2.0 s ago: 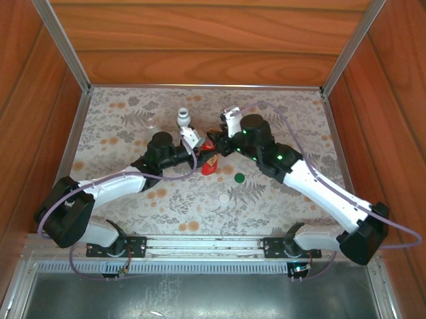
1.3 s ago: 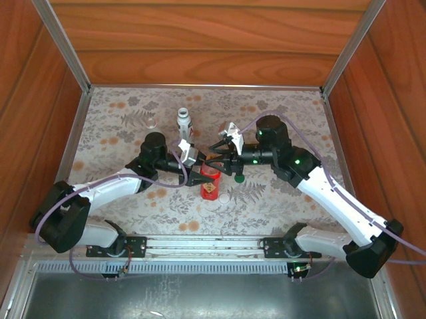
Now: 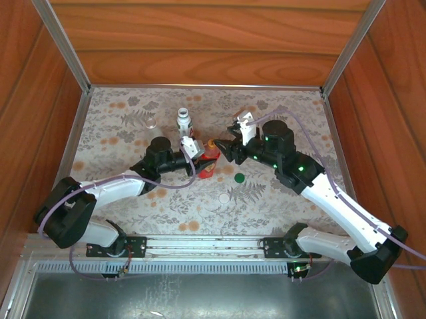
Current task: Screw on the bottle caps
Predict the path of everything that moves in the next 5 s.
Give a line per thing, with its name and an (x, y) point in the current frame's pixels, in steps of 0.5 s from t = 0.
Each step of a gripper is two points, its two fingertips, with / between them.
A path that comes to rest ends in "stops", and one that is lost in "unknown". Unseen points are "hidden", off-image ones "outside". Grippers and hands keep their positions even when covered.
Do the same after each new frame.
red bottle: (208, 161) (208, 161) (208, 161) (217, 142) (226, 124) (231, 112) stops
orange cap: (211, 143) (212, 144) (212, 144) hidden hidden hidden hidden hidden (234, 92) stops
robot's left gripper: (211, 147)/(216, 159) (211, 147)/(216, 160) (212, 146)/(217, 159) (202, 142)/(214, 164) (183, 149)/(198, 168) (176, 147)/(192, 164) (168, 134)/(188, 147) (169, 115)/(192, 124) (170, 112)/(193, 119) (174, 113)/(194, 119) (179, 114)/(193, 119)
robot's right gripper: (215, 141)/(228, 130) (209, 146)/(223, 136) (207, 147)/(213, 142) (217, 133)/(223, 130) (225, 100)/(232, 98) (226, 96)/(234, 93) (226, 94)/(244, 88) (224, 110)/(242, 102) (227, 119)/(245, 110) (226, 120)/(244, 112) (226, 123)/(243, 115)

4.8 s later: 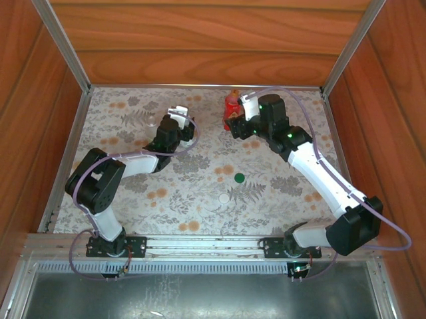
white bottle: (185, 128) (186, 128) (195, 138) (199, 149) (203, 161) (206, 166) stops
robot's left gripper: (177, 113)/(193, 118) (181, 115)/(194, 119) (194, 124)/(203, 131) (207, 149)/(211, 160) (206, 149)/(209, 161) (207, 152)/(211, 165) (204, 151)/(210, 171) (206, 150)/(212, 169) (208, 151)/(213, 168) (210, 152)/(214, 166) (211, 154)/(214, 167)
robot's right gripper: (226, 121)/(244, 113) (227, 122)/(244, 114) (228, 126)/(245, 118) (233, 134)/(250, 126) (233, 134)/(250, 127) (233, 134)/(250, 127) (230, 136)/(249, 127) (228, 139)/(248, 129) (228, 140)/(248, 130) (229, 142)/(249, 132) (238, 161)/(259, 155)

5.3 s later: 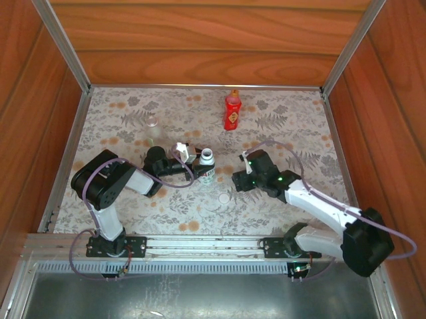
robot's right gripper: (233, 178)/(251, 172) (233, 178)/(247, 175) (234, 178)/(244, 176) (237, 179)/(246, 177) (233, 165)/(243, 162) (219, 148)/(228, 143) (206, 153)/(214, 146) (204, 154)/(212, 147) stops

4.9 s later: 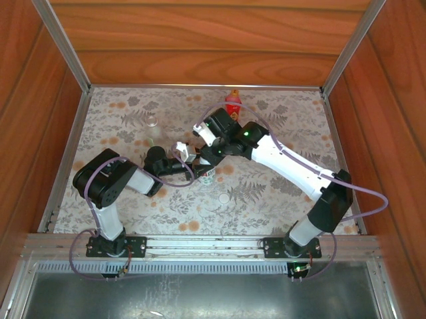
robot's right gripper: (202, 157)/(210, 149) (202, 156)/(209, 149) (202, 159)/(208, 151) (203, 160)/(209, 152) (202, 164)/(212, 153) (201, 159)/(215, 146) (205, 153)/(219, 146) (207, 154)/(219, 149) (208, 152)/(217, 149) (208, 152)/(217, 148) (211, 150)/(220, 146)

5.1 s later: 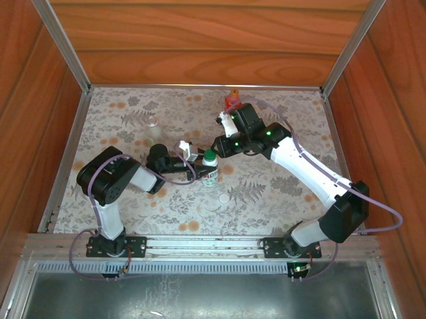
robot's right gripper: (212, 149)/(220, 147) (212, 150)/(217, 148) (212, 152)/(214, 152) (214, 160)/(220, 158) (208, 153)/(216, 151) (209, 152)/(214, 150) (219, 164)/(227, 162) (219, 151)/(230, 145) (213, 151)/(220, 147) (214, 153)/(219, 150) (213, 154)/(217, 151)

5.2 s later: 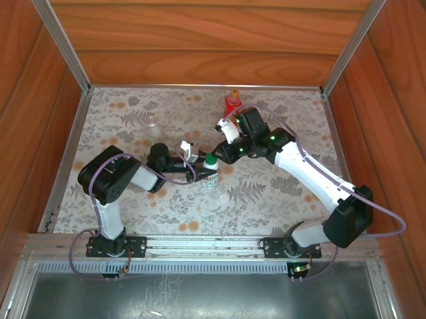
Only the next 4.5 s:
green cap: (210, 159) (210, 159) (210, 159) (208, 159) (208, 159) (208, 159) (211, 153) (212, 148) (211, 156) (210, 160)
robot's left gripper: (215, 159)/(216, 171) (215, 159)/(216, 171) (216, 161)/(215, 173) (216, 163)/(213, 176) (215, 163)/(212, 176) (215, 164)/(212, 176) (215, 155)/(215, 167) (214, 148)/(218, 159) (215, 156)/(215, 168) (215, 164)/(212, 177)
robot's right gripper: (213, 156)/(218, 153) (213, 159)/(218, 155) (208, 160)/(218, 152) (204, 164)/(208, 151) (204, 168)/(206, 157) (203, 166)/(205, 158) (205, 157)/(209, 150) (209, 148)/(217, 145) (210, 160)/(220, 145) (204, 167)/(208, 155)

